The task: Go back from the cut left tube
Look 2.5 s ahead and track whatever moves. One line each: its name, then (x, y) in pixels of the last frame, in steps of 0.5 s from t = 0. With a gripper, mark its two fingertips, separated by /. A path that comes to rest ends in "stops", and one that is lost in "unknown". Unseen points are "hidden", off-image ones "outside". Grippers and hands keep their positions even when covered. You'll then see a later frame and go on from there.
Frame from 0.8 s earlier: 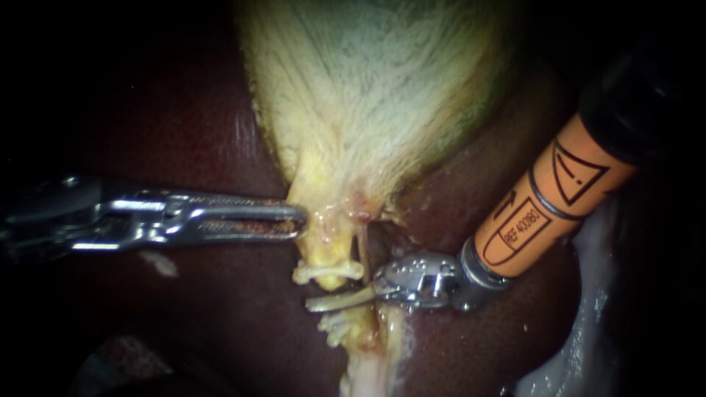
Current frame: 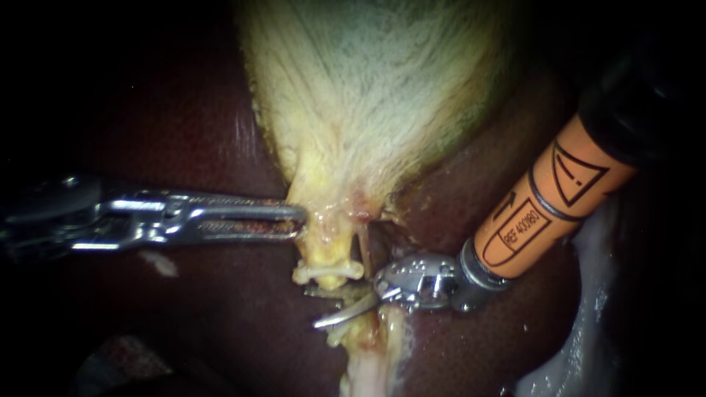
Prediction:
left gripper: (306, 213)/(301, 233) (305, 210)/(300, 230) (305, 208)/(300, 228) (304, 205)/(299, 225) (330, 212)/(323, 232) (351, 218)/(343, 237)
right gripper: (304, 292)/(314, 325) (349, 269)/(360, 310) (394, 245)/(406, 295) (439, 222)/(452, 280) stops

